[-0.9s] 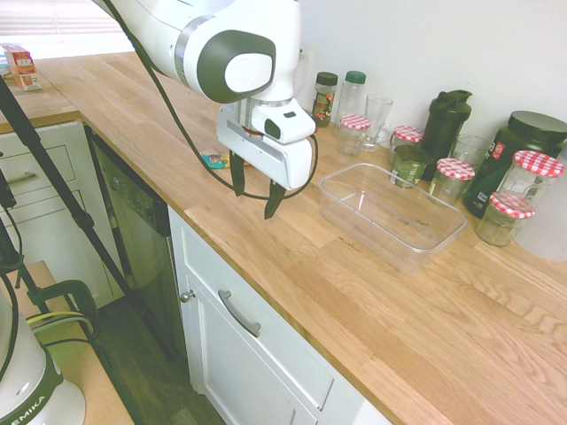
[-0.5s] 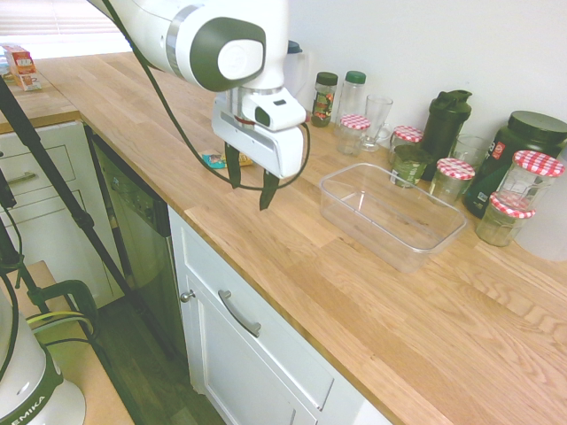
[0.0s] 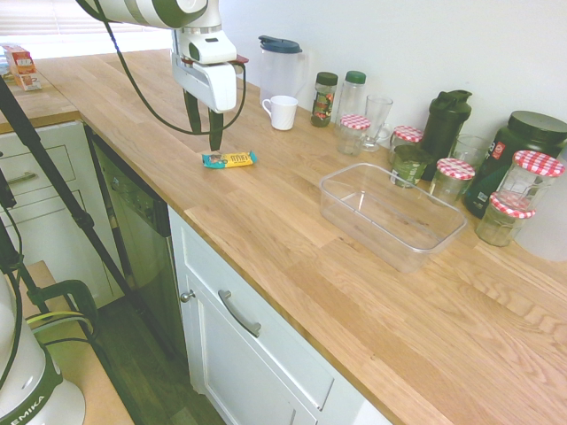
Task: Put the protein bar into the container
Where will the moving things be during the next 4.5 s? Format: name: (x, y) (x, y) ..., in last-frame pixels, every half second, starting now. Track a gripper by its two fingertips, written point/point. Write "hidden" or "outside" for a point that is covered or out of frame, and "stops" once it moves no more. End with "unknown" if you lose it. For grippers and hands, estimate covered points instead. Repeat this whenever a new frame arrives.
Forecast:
yellow and teal protein bar: (229, 160) (229, 160) (229, 160) (229, 160) (229, 160) (230, 161) (247, 147) (296, 153) (346, 177) (351, 193)
gripper: (216, 147)/(200, 132) (224, 153)/(212, 139) (231, 158)/(220, 145) (233, 166)/(222, 152) (239, 166)/(229, 153) (237, 165)/(231, 156) (241, 159)/(238, 154) (307, 140)/(303, 133) (355, 188)/(349, 179) (364, 180)/(359, 171)

